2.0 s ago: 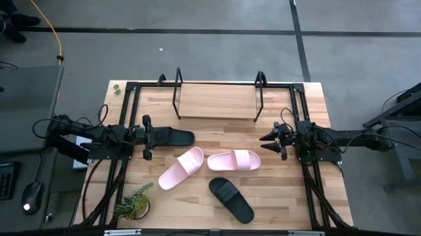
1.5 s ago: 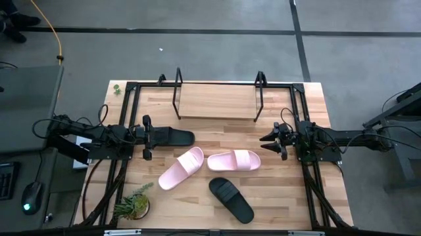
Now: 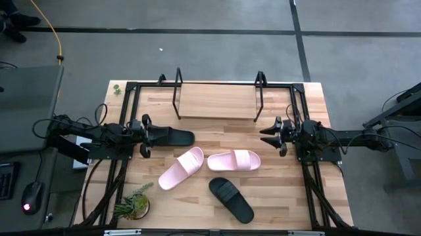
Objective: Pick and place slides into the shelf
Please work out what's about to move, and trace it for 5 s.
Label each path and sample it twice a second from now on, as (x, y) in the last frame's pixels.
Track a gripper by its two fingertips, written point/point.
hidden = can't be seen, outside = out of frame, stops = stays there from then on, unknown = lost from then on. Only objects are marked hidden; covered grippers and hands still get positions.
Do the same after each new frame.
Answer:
robot's left gripper: (167, 130)/(167, 136) (167, 132)/(166, 137) (164, 132)/(163, 138) (162, 129)/(160, 135) (164, 132)/(162, 138) (164, 128)/(162, 134) (164, 130)/(162, 136) (164, 130)/(162, 136) (167, 131)/(165, 137) (174, 141)/(172, 148) (174, 147)/(171, 154)
robot's right gripper: (260, 138)/(259, 132) (260, 137)/(259, 131) (262, 135)/(261, 128) (264, 137)/(262, 130) (263, 144)/(260, 136) (271, 156)/(267, 147) (271, 153)/(267, 144) (265, 138)/(263, 131) (255, 127)/(257, 120) (246, 139)/(250, 130) (243, 152)/(248, 145)

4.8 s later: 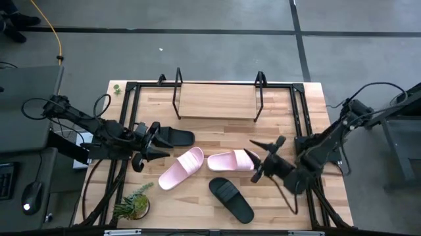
black slide sandal: (232, 200) (232, 200) (232, 200) (232, 200) (232, 200) (231, 200) (231, 200) (231, 200) (230, 195) (230, 194) (229, 190)
robot's right gripper: (244, 149)/(249, 142) (236, 160)/(241, 153) (233, 174)/(238, 168) (230, 184)/(235, 178) (236, 194)/(240, 188) (234, 199)/(238, 192) (234, 203)/(238, 196) (226, 206)/(228, 199) (226, 199)/(228, 192) (226, 192)/(228, 185) (224, 186)/(227, 179)

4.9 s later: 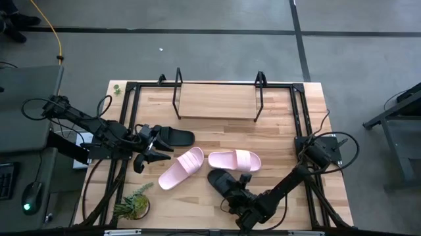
black slide sandal: (229, 190) (229, 190) (229, 190) (229, 190) (229, 190) (229, 190) (227, 189) (234, 177) (235, 160) (236, 135) (234, 116)
robot's left gripper: (174, 152)/(171, 158) (174, 152)/(171, 158) (174, 152)/(171, 158) (174, 152)/(171, 158) (174, 152)/(171, 158) (174, 152)/(171, 158) (174, 152)/(171, 158) (173, 152)/(171, 159) (174, 150)/(173, 156) (175, 145)/(174, 152) (180, 130)/(179, 136)
robot's right gripper: (224, 186)/(227, 179) (223, 188)/(226, 181) (223, 188)/(225, 181) (222, 187)/(225, 180) (223, 183)/(223, 181) (223, 183)/(223, 183) (222, 181)/(222, 181) (231, 168)/(231, 168) (233, 152)/(233, 152) (232, 128)/(232, 128) (233, 107)/(233, 107)

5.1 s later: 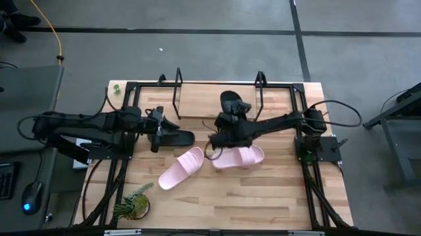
black slide sandal: (234, 112) (225, 100) (228, 88) (236, 82) (241, 82) (243, 91) (242, 94) (244, 96) (246, 97) stops
robot's left gripper: (180, 128)/(179, 134) (180, 126)/(179, 133) (180, 121)/(180, 127) (180, 120)/(180, 126) (179, 112)/(180, 118) (179, 107)/(180, 113) stops
robot's right gripper: (231, 105)/(231, 105) (220, 89)/(220, 89) (225, 75)/(225, 75) (232, 69)/(232, 69) (244, 74)/(244, 74) (242, 79)/(242, 79) (243, 83)/(243, 83) (246, 86)/(246, 86) stops

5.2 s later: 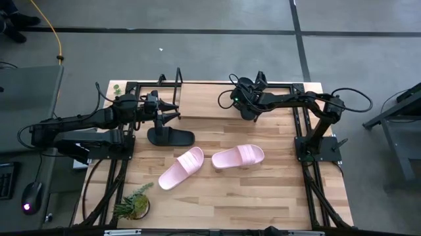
black slide sandal: (247, 99) (247, 98) (246, 98) (245, 99) (244, 100) (242, 101) (240, 102) (239, 102) (236, 103) stops
wooden shelf with black frame: (218, 100) (218, 100) (218, 100) (218, 101) (218, 101) (217, 101) (214, 102) (213, 102) (211, 103) stops
robot's right gripper: (246, 88)/(246, 88) (247, 90)/(247, 90) (247, 90)/(247, 90) (246, 92)/(249, 89) (243, 94)/(249, 89) (241, 94)/(247, 89) (238, 97)/(243, 93) (236, 100)/(241, 95) (234, 101)/(239, 96) (230, 100)/(234, 95) (228, 99)/(233, 94)

